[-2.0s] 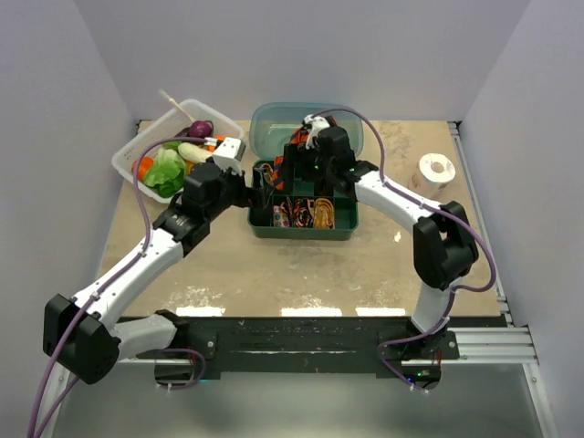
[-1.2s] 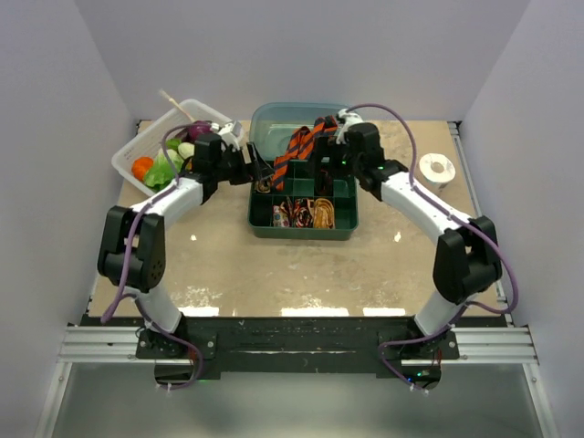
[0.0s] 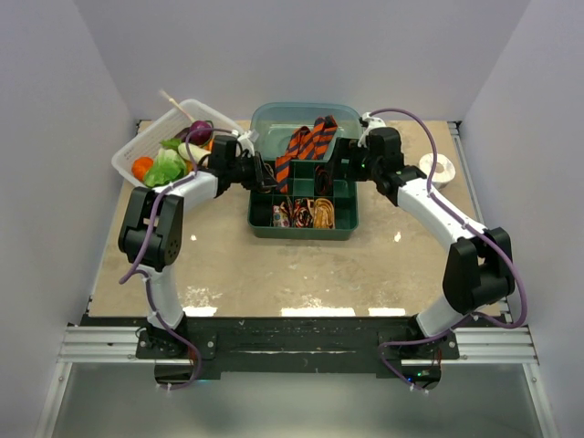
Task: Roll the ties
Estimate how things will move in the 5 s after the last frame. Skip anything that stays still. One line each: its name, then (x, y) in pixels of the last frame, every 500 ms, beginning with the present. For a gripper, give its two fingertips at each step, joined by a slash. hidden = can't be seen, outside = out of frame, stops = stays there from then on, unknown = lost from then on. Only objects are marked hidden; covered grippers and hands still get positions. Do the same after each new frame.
orange and navy striped tie: (305, 146) (305, 146) (305, 145) (299, 154) (293, 163) stops
robot's left gripper: (276, 184)/(277, 183) (278, 180)/(278, 180) (279, 176)/(279, 176) (275, 186)/(275, 186) (266, 216)/(266, 216) (255, 233)/(268, 229) (252, 234)/(268, 231) (259, 234)/(270, 231) (265, 234)/(271, 232) (269, 225)/(270, 225) (266, 198)/(267, 198)
robot's right gripper: (326, 168)/(353, 169) (323, 170)/(349, 171) (312, 180)/(336, 180) (294, 189)/(317, 186) (293, 190)/(315, 187) (288, 196)/(310, 193) stops

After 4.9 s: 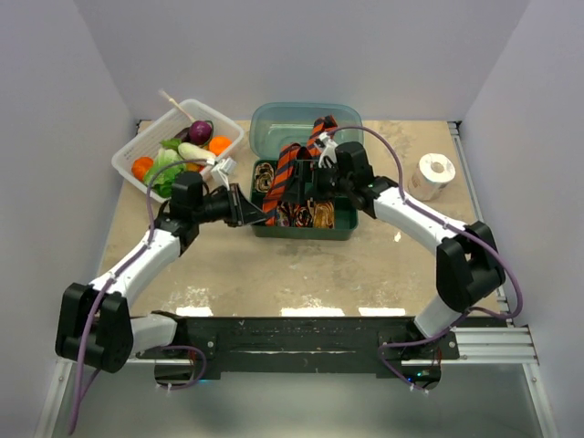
orange and navy striped tie: (291, 165) (285, 169) (279, 173) (278, 179) (277, 184) (280, 188) (316, 186) (368, 209) (367, 238) (364, 260) (356, 260)
robot's left gripper: (267, 215)/(267, 215) (258, 166)/(259, 166) (250, 183)/(250, 184) (247, 198)/(247, 199) (245, 208)/(245, 208) (241, 217)/(240, 218) (254, 204)/(254, 204) (303, 209)/(302, 209) (322, 228)/(322, 229) (298, 245)/(298, 246) (277, 257)/(277, 257)
robot's right gripper: (282, 197)/(304, 196) (305, 173)/(327, 179) (303, 174)/(321, 188) (290, 173)/(306, 190) (283, 171)/(293, 182) (286, 172)/(287, 173) (329, 138)/(330, 138) (399, 153)/(400, 153) (415, 205)/(415, 205) (409, 224)/(409, 225) (415, 225)/(429, 241)

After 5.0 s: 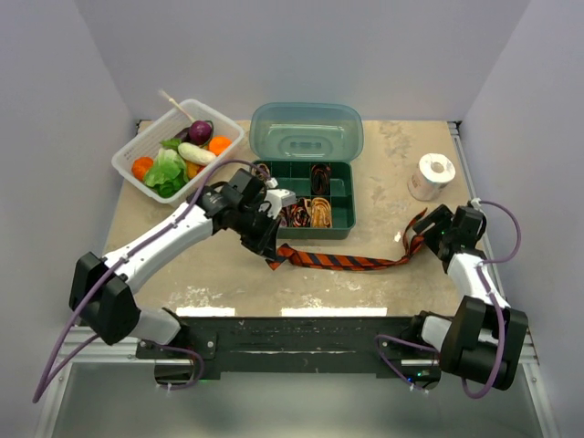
orange and navy striped tie: (356, 260) (349, 260) (344, 261) (336, 262) (329, 262) (348, 268) (355, 268) (357, 268) (352, 268) stops
robot's left gripper: (276, 258)/(276, 258) (264, 263)/(264, 263) (261, 265)/(261, 266) (261, 265)/(261, 265) (254, 256)/(254, 256) (244, 260)/(244, 260) (235, 271)/(235, 271) (229, 268)/(230, 268) (218, 263)/(222, 264) (200, 245)/(220, 251) (219, 237)/(224, 238)
robot's right gripper: (415, 225)/(429, 242) (412, 229)/(433, 251) (421, 209)/(441, 224) (393, 241)/(393, 241) (391, 252)/(391, 252) (381, 263)/(381, 263) (385, 250)/(385, 250) (330, 255)/(330, 255) (329, 261)/(329, 261) (336, 262)/(336, 262) (334, 253)/(334, 253)

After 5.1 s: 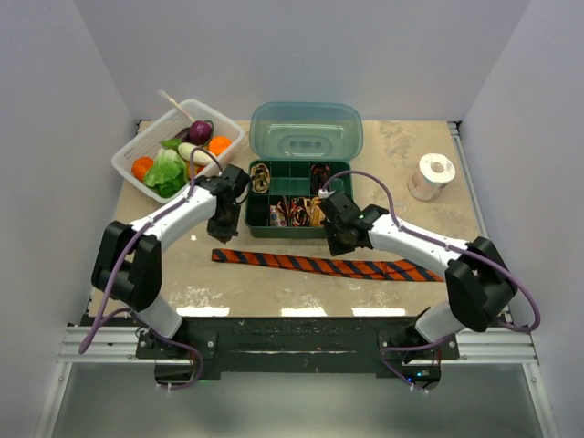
robot's left gripper: (224, 241)/(225, 241) (229, 256)/(229, 256) (229, 256)/(229, 256) (228, 236)/(234, 236) (234, 218)/(256, 217) (220, 220)/(246, 217) (220, 225)/(243, 218) (203, 231)/(226, 220) (204, 255)/(223, 242) (210, 264)/(222, 255) (216, 263)/(222, 258)
robot's right gripper: (335, 251)/(335, 251) (364, 252)/(364, 252) (369, 266)/(369, 266) (356, 257)/(356, 257) (301, 257)/(301, 257) (280, 262)/(280, 262) (268, 267)/(268, 267) (255, 259)/(255, 259) (263, 264)/(263, 264) (257, 262)/(257, 262) (240, 260)/(240, 260)

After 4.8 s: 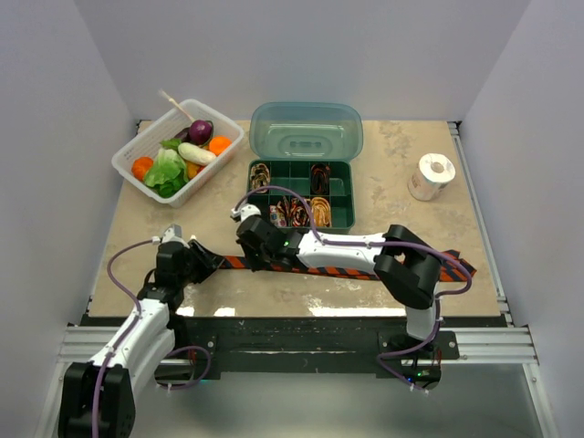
robot's left gripper: (215, 264)/(222, 258) (218, 260)/(221, 258) (219, 257)/(219, 257) (218, 253)/(218, 253) (221, 252)/(221, 252) (228, 254)/(228, 254) (232, 258)/(232, 258) (231, 257)/(231, 257) (230, 257)/(230, 257) (236, 257)/(236, 257) (241, 261)/(241, 261)
robot's right gripper: (249, 261)/(249, 261) (235, 263)/(235, 263) (238, 258)/(238, 258) (236, 259)/(236, 259) (229, 263)/(229, 263) (230, 262)/(230, 262) (230, 262)/(230, 262) (234, 263)/(234, 263) (244, 256)/(244, 256) (252, 257)/(252, 257) (253, 258)/(253, 258)

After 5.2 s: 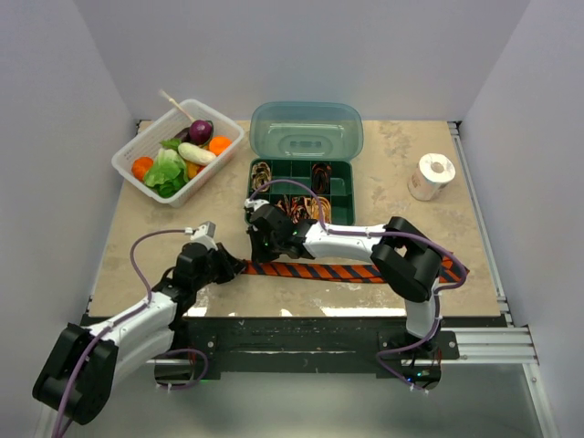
robot's left gripper: (243, 264)/(244, 264) (241, 262)/(249, 260) (236, 261)/(242, 259) (231, 261)/(238, 259) (227, 261)/(234, 258) (223, 261)/(232, 256) (224, 263)/(233, 257) (227, 256)/(233, 252) (231, 250)/(231, 250) (231, 253)/(231, 253) (231, 259)/(231, 259)
robot's right gripper: (254, 258)/(254, 258) (255, 259)/(255, 259) (246, 264)/(255, 261) (243, 267)/(247, 266) (243, 261)/(244, 260) (245, 261)/(247, 260) (245, 261)/(247, 260) (245, 262)/(247, 260) (246, 261)/(248, 259) (248, 258)/(253, 256) (249, 249)/(259, 242)

